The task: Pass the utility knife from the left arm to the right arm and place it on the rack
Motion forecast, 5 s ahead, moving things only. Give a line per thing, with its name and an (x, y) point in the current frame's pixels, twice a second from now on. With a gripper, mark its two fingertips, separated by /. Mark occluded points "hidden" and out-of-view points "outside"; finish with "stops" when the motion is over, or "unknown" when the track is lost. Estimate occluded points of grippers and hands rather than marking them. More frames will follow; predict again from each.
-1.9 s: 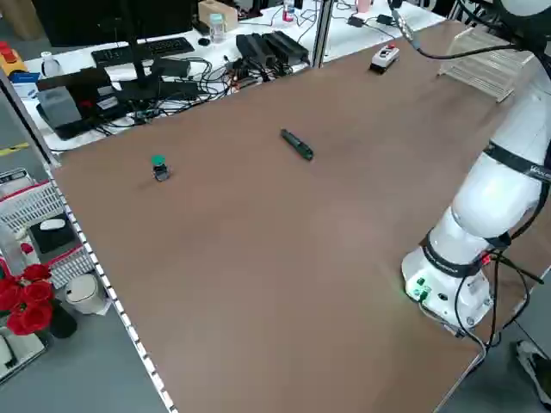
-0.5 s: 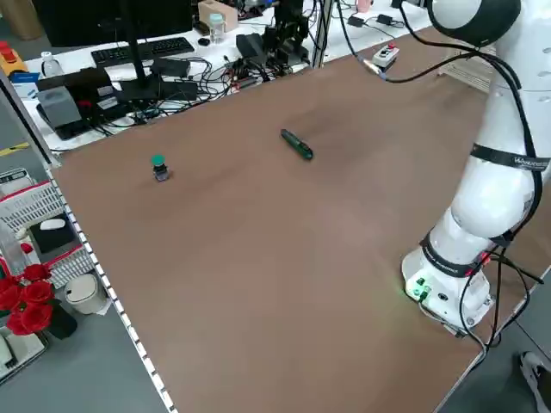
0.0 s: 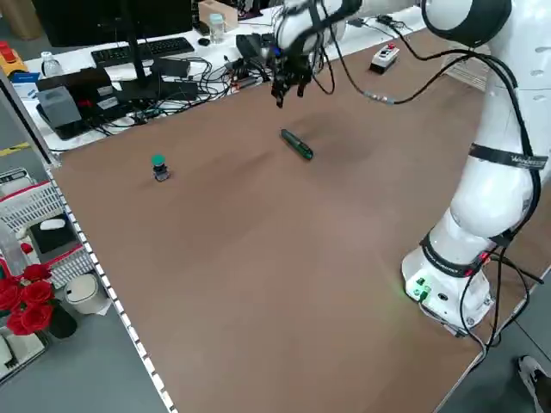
green and black utility knife: (297, 145) (297, 145) (297, 145) (297, 145) (297, 145) (297, 145) (298, 133) (299, 120) (319, 88) (363, 49) (402, 22)
left gripper: (280, 107)/(300, 96) (279, 124)/(299, 115) (279, 137)/(298, 128) (282, 142)/(299, 132) (284, 145)/(298, 137) (288, 146)/(295, 140) (288, 133)/(295, 128) (289, 120)/(295, 115) (308, 92)/(310, 85) (355, 55)/(353, 50) (396, 28)/(392, 23)

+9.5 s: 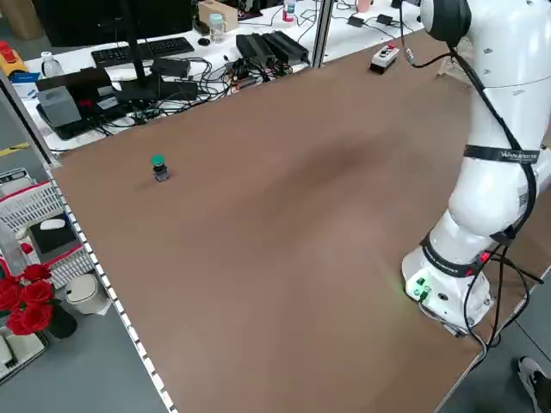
right gripper: outside outside outside outside outside outside (489, 41)/(492, 36) (488, 46)/(492, 41) (488, 50)/(492, 45) stops

